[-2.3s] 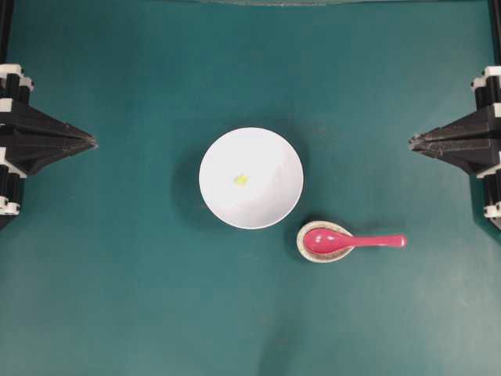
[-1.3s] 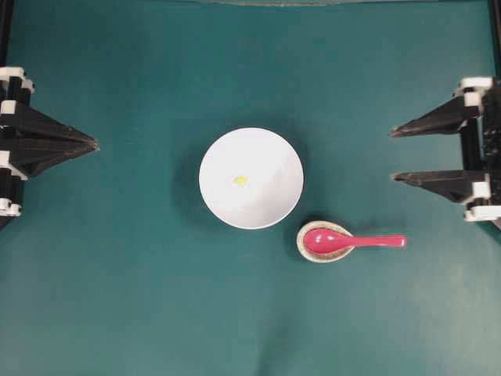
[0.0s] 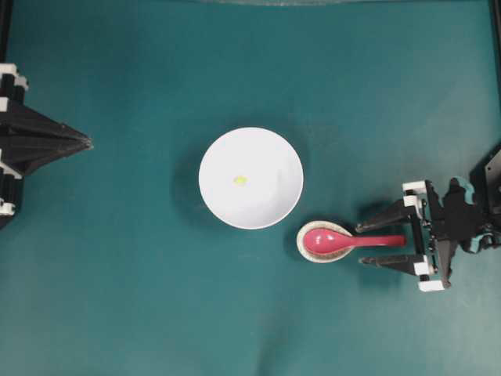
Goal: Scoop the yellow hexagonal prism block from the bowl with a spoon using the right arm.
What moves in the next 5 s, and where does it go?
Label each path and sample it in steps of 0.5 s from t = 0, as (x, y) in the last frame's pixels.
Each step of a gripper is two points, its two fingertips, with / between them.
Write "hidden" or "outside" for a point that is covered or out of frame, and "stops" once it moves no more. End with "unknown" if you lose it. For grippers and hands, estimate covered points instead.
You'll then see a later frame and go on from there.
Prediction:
red spoon: (349, 241) (349, 241) (349, 241) (349, 241) (349, 241) (347, 237) (342, 219) (325, 183) (305, 165) (287, 162) (278, 170)
robot's right gripper: (371, 267)/(365, 219) (369, 263)/(365, 218) (370, 263)/(365, 218) (369, 262)/(365, 219) (369, 262)/(364, 219) (364, 247)/(362, 220) (361, 238)/(358, 208) (347, 187)/(346, 157) (322, 175)/(325, 148) (296, 170)/(300, 145) (289, 181)/(294, 156)

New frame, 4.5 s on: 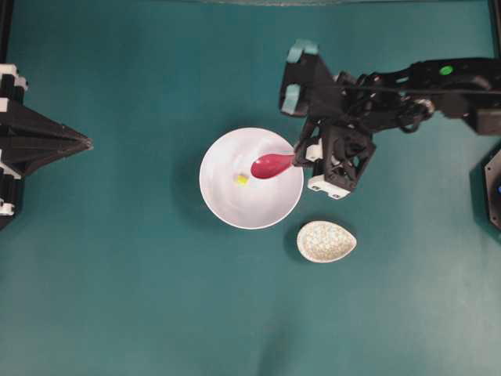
red spoon: (287, 162) (278, 170) (270, 177) (259, 170) (247, 164) (245, 162) (244, 162) (243, 158) (242, 153) (252, 155) (281, 168)
yellow hexagonal block: (241, 180) (238, 179) (234, 178) (222, 170) (209, 162) (208, 161) (206, 160) (216, 166) (229, 173) (256, 184) (256, 184)
robot's right gripper: (296, 171)/(300, 145) (289, 181)/(293, 156) (277, 184)/(282, 159) (256, 174)/(261, 149) (255, 170)/(260, 144) (255, 169)/(260, 143) (255, 169)/(260, 143) (254, 169)/(260, 143) (254, 162)/(259, 134) (261, 164)/(266, 136) (303, 179)/(307, 152)

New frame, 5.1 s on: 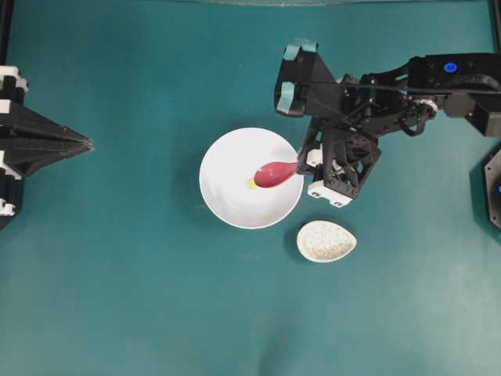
red spoon: (287, 171) (304, 178) (295, 177) (285, 176) (274, 173) (258, 172) (242, 166) (235, 160) (231, 154) (227, 149) (225, 145)
yellow hexagonal block: (252, 183) (254, 183) (253, 183) (252, 183) (244, 182) (227, 179) (214, 173) (207, 169) (201, 166) (196, 162) (192, 172)
robot's right gripper: (305, 180)/(311, 154) (321, 186)/(329, 161) (309, 190)/(317, 166) (297, 186)/(306, 162) (282, 184)/(290, 159) (263, 180)/(271, 156) (244, 172)/(252, 147) (237, 168)/(245, 143) (230, 161)/(238, 136) (227, 158)/(235, 132) (223, 145)/(231, 118)

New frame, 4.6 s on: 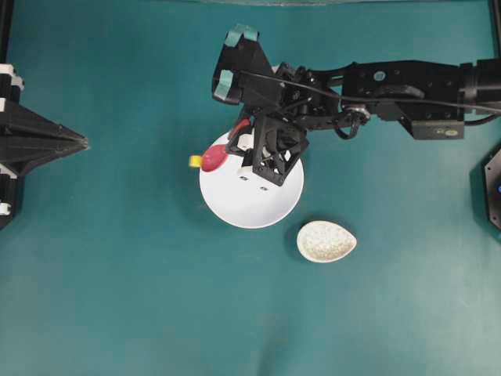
red spoon: (226, 147) (224, 144) (222, 140) (220, 136) (237, 143) (255, 149) (304, 192) (346, 216) (357, 228) (354, 228) (351, 227)
yellow hexagonal block: (195, 161) (191, 176) (186, 191) (182, 205) stops
robot's right gripper: (227, 155)/(234, 129) (223, 144)/(231, 116) (223, 143)/(231, 115) (223, 144)/(231, 116) (238, 150)/(246, 123) (257, 158)/(264, 130) (312, 199)/(312, 167) (363, 226)/(359, 195) (374, 237)/(371, 210) (368, 242)/(366, 215) (365, 236)/(366, 210)

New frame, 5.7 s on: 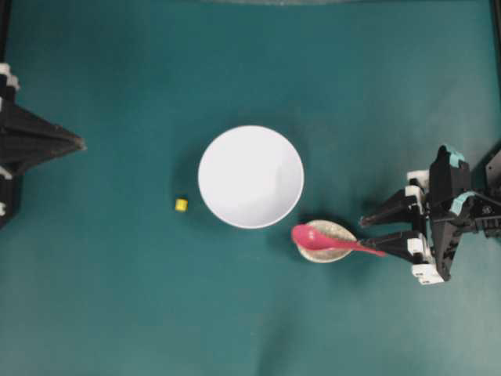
red spoon: (332, 242) (343, 242) (352, 241) stops
white bowl: (251, 177) (251, 177) (251, 177) (251, 177) (251, 177) (251, 177) (250, 179) (255, 175) (260, 169) stops
robot's right gripper: (367, 251)/(367, 213) (341, 249)/(341, 208) (290, 228)/(281, 184) (233, 210)/(215, 170) (194, 200)/(169, 164) (196, 226)/(165, 200) (193, 228)/(160, 206) (198, 221)/(166, 199) (190, 224)/(158, 197) (180, 235)/(158, 198) (166, 230)/(164, 188)

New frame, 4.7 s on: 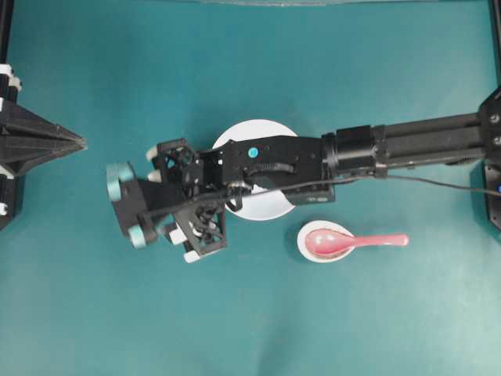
robot's right gripper: (172, 233)/(158, 192) (170, 228)/(170, 187) (178, 226)/(179, 187) (181, 217)/(183, 179) (184, 221)/(185, 183) (185, 228)/(186, 192) (182, 223)/(183, 195) (161, 214)/(162, 185) (186, 196)/(186, 165) (233, 187)/(236, 156) (242, 193)/(247, 144)

